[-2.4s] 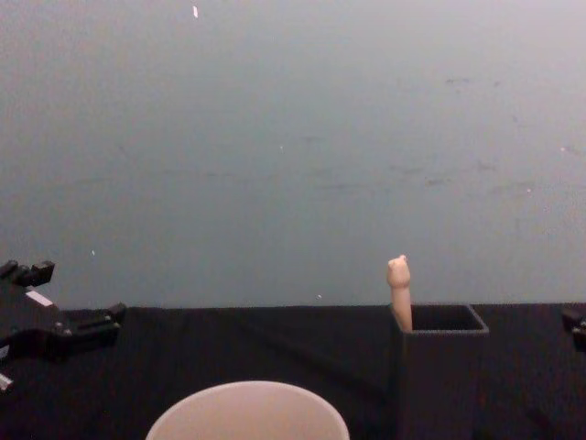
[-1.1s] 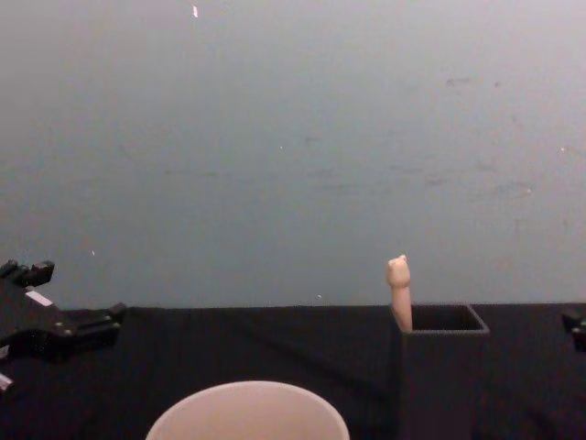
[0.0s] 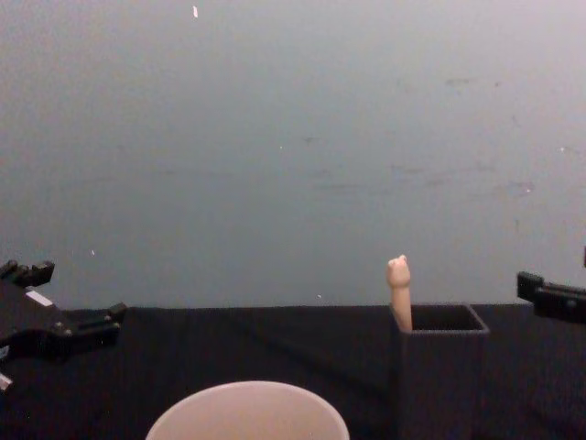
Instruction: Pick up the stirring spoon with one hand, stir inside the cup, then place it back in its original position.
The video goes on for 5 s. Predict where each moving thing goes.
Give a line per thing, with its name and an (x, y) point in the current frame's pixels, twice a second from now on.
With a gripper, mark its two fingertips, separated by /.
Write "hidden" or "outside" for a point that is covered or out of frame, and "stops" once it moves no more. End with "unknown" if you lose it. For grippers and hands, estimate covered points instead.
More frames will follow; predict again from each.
spoon with beige handle: (407, 356) (407, 356) (407, 356) (407, 356) (407, 356) (407, 356) (407, 356) (407, 356) (412, 339) (419, 319) (426, 298)
robot's right gripper: (528, 283)/outside (451, 286)/(512, 259) (392, 310)/(450, 282) (363, 302)/(421, 276) (353, 299)/(411, 272) (350, 307)/(407, 279) (352, 305)/(405, 278) (364, 298)/(393, 284) (377, 294)/(387, 289) (377, 285)/(387, 280) (391, 240)/(402, 236)

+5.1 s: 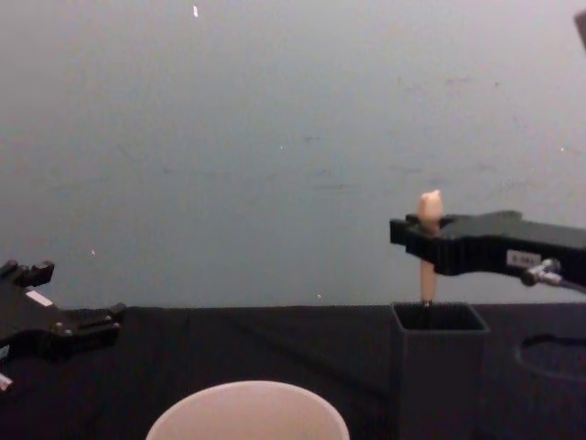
spoon with beige handle: (428, 294) (445, 239) (441, 198) (385, 193) (317, 235) (281, 286) (269, 330) (266, 366) (271, 384) (275, 391) (273, 391)
robot's right gripper: (398, 229)/(409, 226) (421, 167)/(433, 164) (419, 121)/(431, 119) (370, 108)/(382, 106) (282, 156)/(294, 152) (247, 204)/(261, 199) (237, 255)/(251, 248) (236, 289)/(250, 280) (241, 308)/(254, 299) (245, 314)/(258, 305) (244, 317)/(257, 308)

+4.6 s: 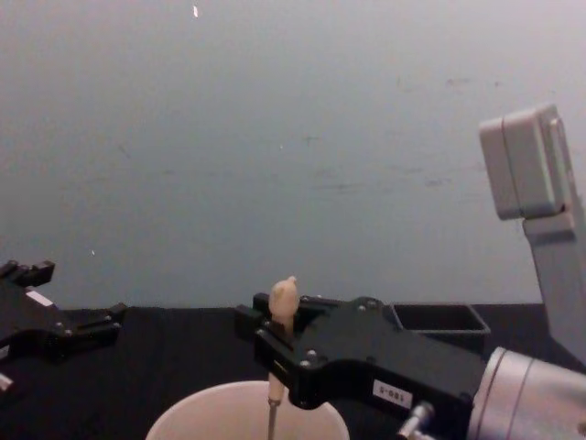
spoon with beige handle: (276, 392) (272, 390) (285, 398) (284, 406) (255, 421) (249, 405) (267, 390) (281, 397) (272, 409) (245, 414) (233, 390)
robot's right gripper: (246, 316)/(259, 307) (242, 316)/(255, 307) (253, 323)/(266, 315) (257, 327)/(270, 317) (221, 337)/(235, 327) (209, 328)/(223, 318) (240, 314)/(253, 305) (252, 319)/(265, 310) (247, 329)/(260, 320) (206, 335)/(221, 324) (197, 314)/(211, 304)

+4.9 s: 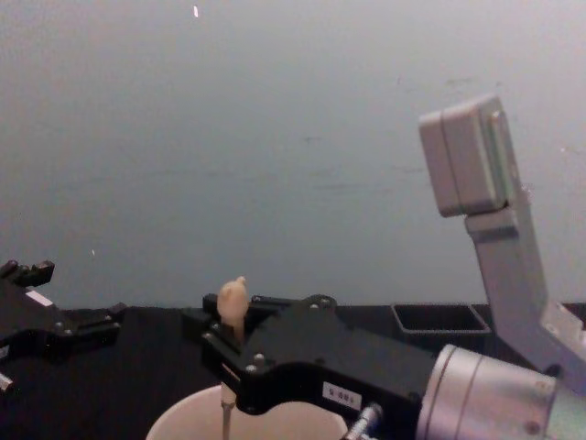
spoon with beige handle: (228, 396) (254, 368) (277, 371) (284, 389) (260, 422) (226, 420) (237, 392) (264, 385) (273, 364) (275, 299) (301, 227)
robot's right gripper: (195, 318)/(209, 308) (224, 294)/(237, 286) (250, 300)/(263, 292) (257, 310)/(270, 302) (229, 343)/(242, 333) (184, 341)/(199, 331) (200, 315)/(214, 306) (238, 312)/(252, 304) (243, 300)/(257, 292) (247, 219)/(261, 212) (274, 140)/(288, 134)

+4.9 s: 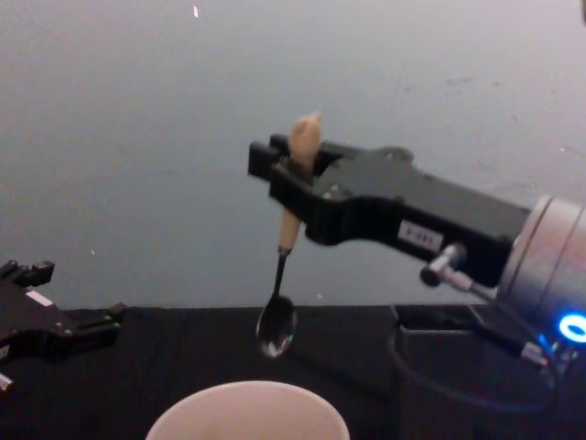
spoon with beige handle: (288, 237) (353, 183) (417, 177) (441, 199) (445, 228) (442, 267) (445, 314) (444, 334) (439, 355) (423, 359) (419, 358)
robot's right gripper: (262, 152)/(276, 146) (332, 103)/(346, 98) (397, 98)/(410, 94) (426, 119)/(440, 115) (430, 149)/(442, 145) (422, 194)/(435, 190) (424, 242)/(437, 238) (423, 264)/(436, 259) (420, 264)/(438, 258) (400, 267)/(451, 251) (390, 269)/(463, 247)

